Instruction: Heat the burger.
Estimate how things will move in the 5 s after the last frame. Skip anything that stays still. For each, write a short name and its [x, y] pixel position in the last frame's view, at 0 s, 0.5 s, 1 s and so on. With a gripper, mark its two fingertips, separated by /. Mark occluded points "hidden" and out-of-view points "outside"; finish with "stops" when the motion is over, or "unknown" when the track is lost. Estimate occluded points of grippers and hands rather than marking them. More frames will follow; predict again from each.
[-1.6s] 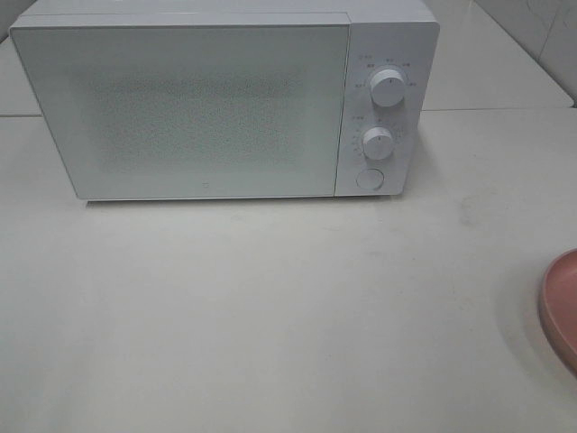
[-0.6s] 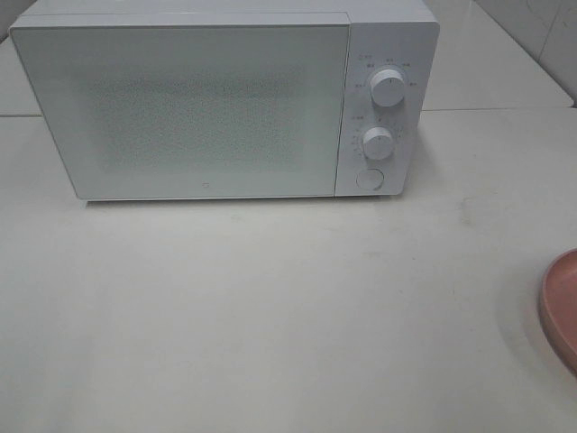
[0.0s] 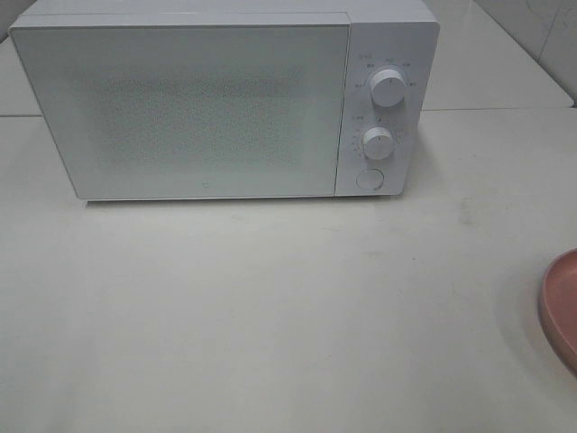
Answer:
black robot gripper: outside outside [566, 150]/[575, 148] [533, 150]/[555, 146] [484, 168]/[508, 164] [435, 185]/[462, 181] [406, 182]/[428, 188] [382, 205]/[399, 212] [382, 198]/[403, 203] [401, 188]/[405, 209] [408, 206]/[410, 218]

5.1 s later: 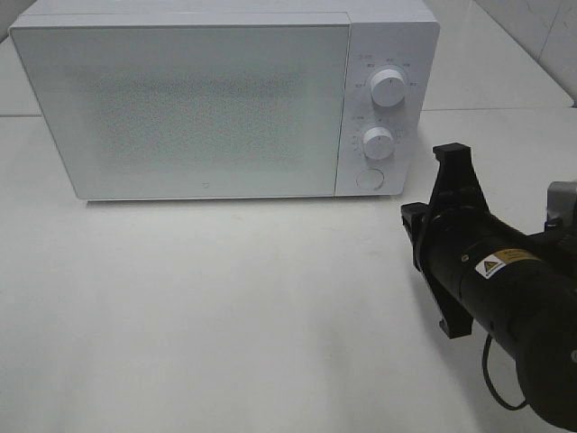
white microwave door: [193, 112] [193, 112] [193, 112] [193, 112] [193, 112] [193, 112] [193, 112] [193, 112] [193, 112] [186, 119] [154, 155]
black robot gripper: [409, 209]/[411, 220] [401, 202]/[402, 212] [392, 195]/[393, 204] [381, 190]/[382, 198] [371, 186]/[372, 193] [368, 180]/[369, 187] [367, 178]/[368, 185] stops

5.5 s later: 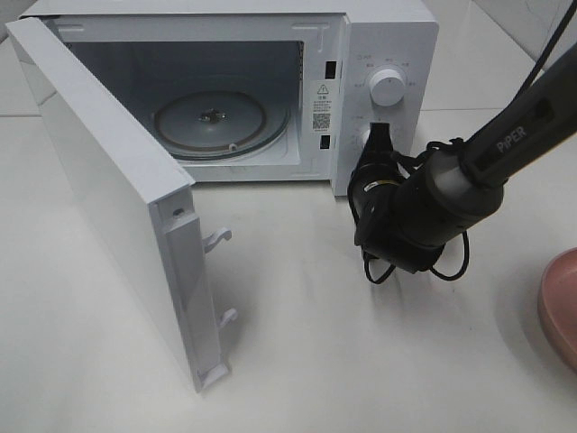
black robot gripper: [364, 175]/[365, 182] [365, 172]/[366, 179] [367, 171]/[368, 179] [370, 190]/[374, 198] [356, 231]/[363, 237] [397, 272]/[412, 272] [452, 295]/[481, 289] [493, 298]/[533, 287] [520, 307]/[556, 290] [514, 333]/[547, 313] [509, 339]/[543, 320]

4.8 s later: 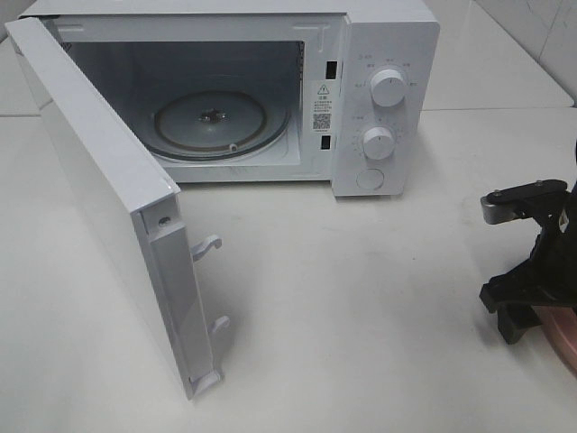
pink plate: [575, 318] [575, 318] [575, 318] [575, 311] hidden hidden hidden hidden [575, 253] [568, 244] [543, 244]
black robot gripper: [510, 340]/[544, 320] [508, 336]/[542, 318] [515, 345]/[547, 327] [561, 346]/[569, 334] [572, 337]/[575, 326] [575, 329]/[575, 318] [575, 316]/[575, 305] [575, 303]/[575, 293] [575, 290]/[575, 280] [569, 284]/[569, 272] [544, 280]/[546, 267]

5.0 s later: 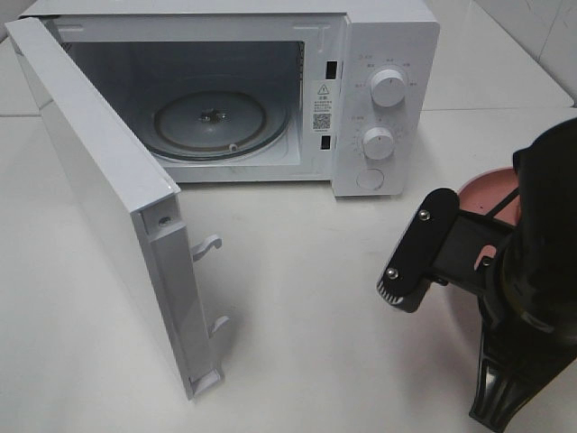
pink plate: [543, 244] [504, 248] [466, 253] [431, 244] [398, 227] [369, 211] [352, 200] [335, 190] [329, 198] [326, 212] [320, 212]
burger: hidden hidden [453, 200] [431, 190] [394, 172] [361, 156] [338, 146] [316, 136] [307, 147] [302, 162] [295, 163]
black robot gripper: [544, 280]/[546, 267] [516, 266]/[519, 252] [489, 252]/[492, 236] [461, 232]/[463, 217] [433, 210]/[435, 195] [407, 189]/[409, 174] [391, 176]/[393, 161] [375, 163]/[376, 149] [376, 166]/[376, 153] [380, 173]/[379, 161] [378, 173]/[376, 161]

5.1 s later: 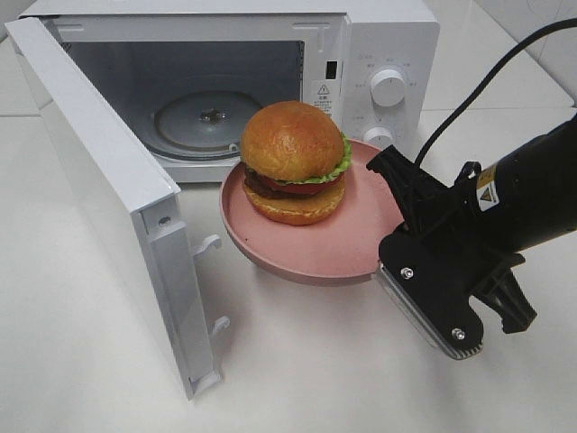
pink plate: [318, 211] [280, 211] [257, 195] [240, 181] [223, 168] [212, 150] [205, 136] [202, 127] [200, 119] [200, 117] [202, 121]
burger: [294, 162] [261, 162] [246, 149] [231, 137] [215, 125] [211, 109] [205, 96] [203, 89] [200, 83] stops
black robot gripper: [377, 172]/[375, 160] [338, 170]/[336, 157] [312, 152]/[311, 138] [291, 136]/[290, 123] [270, 121]/[269, 108] [258, 106]/[257, 94] [246, 93]/[245, 82] [239, 86]/[238, 74] [234, 79]/[234, 68] [232, 79]/[231, 66] [234, 87]/[233, 69]

